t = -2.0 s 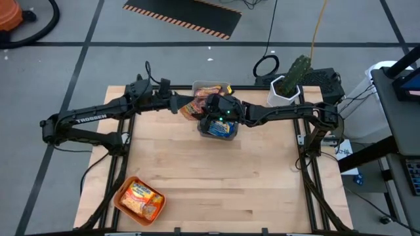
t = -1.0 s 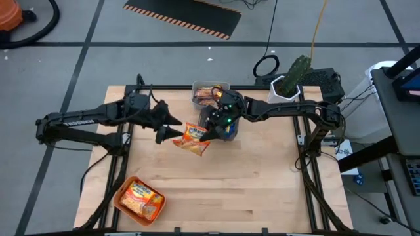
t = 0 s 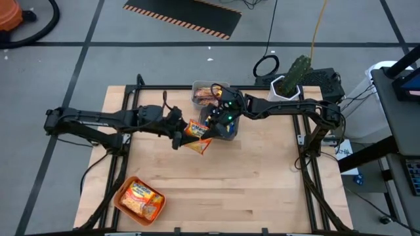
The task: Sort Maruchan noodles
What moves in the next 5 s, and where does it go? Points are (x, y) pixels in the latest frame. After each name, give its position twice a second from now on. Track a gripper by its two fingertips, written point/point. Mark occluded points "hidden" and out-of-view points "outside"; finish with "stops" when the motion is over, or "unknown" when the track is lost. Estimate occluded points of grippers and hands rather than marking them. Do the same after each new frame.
orange Maruchan noodle packet: (196, 137) (196, 136) (172, 154) (144, 173) (135, 189) (139, 201) (138, 201) (143, 203) (148, 204) stops
robot's left gripper: (197, 130)/(199, 139) (196, 133)/(197, 137) (182, 146)/(182, 150) (142, 172)/(141, 175) (137, 183)/(135, 187) (144, 197)/(142, 202) (144, 196)/(142, 205) (150, 192)/(148, 203) (155, 187)/(154, 194) (154, 187)/(153, 192) (161, 157)/(161, 162)
robot's right gripper: (201, 137)/(200, 135) (200, 136)/(199, 133) (202, 133)/(202, 129) (213, 131)/(214, 125) (218, 136)/(217, 129) (226, 136)/(224, 130) (230, 131)/(227, 126) (230, 126)/(226, 120) (229, 125)/(226, 118) (224, 118)/(223, 113) (213, 108)/(213, 104)

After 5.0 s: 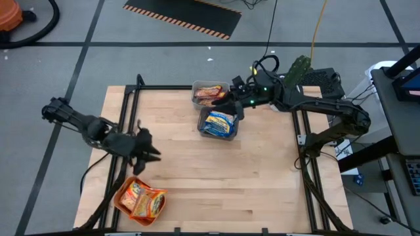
robot's left gripper: (161, 155)/(161, 160) (157, 133)/(157, 134) (159, 123)/(159, 124) (163, 121)/(164, 122) (169, 119)/(169, 119) (170, 122)/(170, 123) (169, 126)/(169, 126) stops
robot's right gripper: (213, 108)/(212, 103) (212, 117)/(212, 117) (212, 112)/(212, 112) (216, 100)/(216, 100) (222, 103)/(222, 103) (237, 107)/(237, 107) (256, 108)/(256, 108) (259, 108)/(259, 108) (259, 110)/(259, 110) (262, 109)/(262, 109) (261, 118)/(261, 118)

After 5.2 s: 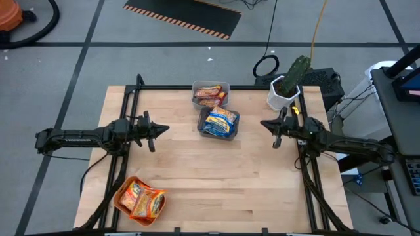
robot's left gripper: (170, 128)/(170, 128) (169, 125)/(169, 125) (170, 128)/(170, 128) (170, 128)/(170, 128) (170, 128)/(170, 128) (170, 129)/(170, 129) (168, 136)/(168, 136) (164, 135)/(164, 135) stops
robot's right gripper: (260, 122)/(260, 122) (262, 125)/(262, 125) (262, 132)/(262, 132) (262, 134)/(262, 134) (264, 137)/(264, 137) stops

